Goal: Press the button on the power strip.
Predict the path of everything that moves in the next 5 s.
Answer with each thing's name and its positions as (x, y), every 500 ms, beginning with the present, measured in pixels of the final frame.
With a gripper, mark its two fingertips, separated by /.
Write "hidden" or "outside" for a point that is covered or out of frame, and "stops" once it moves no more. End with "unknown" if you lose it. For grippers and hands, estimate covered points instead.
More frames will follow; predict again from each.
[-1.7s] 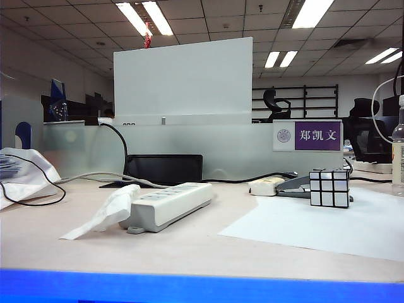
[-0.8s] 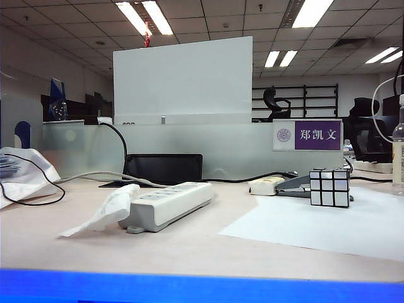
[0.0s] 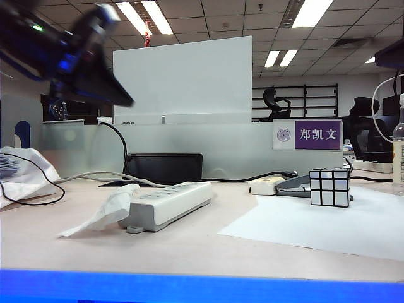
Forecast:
left gripper: (133, 104)/(131, 102) (166, 146)/(164, 144) (187, 160)/(185, 158) (191, 168)/(189, 166) (190, 179)/(188, 178) (191, 183)/(189, 182) (194, 185)/(192, 183) (195, 185)/(194, 184) (193, 185)/(191, 184) (196, 169)/(194, 168) (195, 144)/(193, 143)
right gripper: (376, 61)/(377, 57) (374, 70)/(376, 66) (374, 79)/(375, 75) stops

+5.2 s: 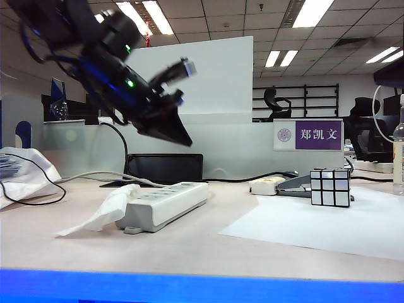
left gripper: (191, 145)/(189, 143) (120, 101)/(118, 99) outside outside outside outside outside outside outside outside outside
right gripper: (374, 80)/(376, 75) (375, 58)/(376, 53) (376, 45)/(377, 41) stops

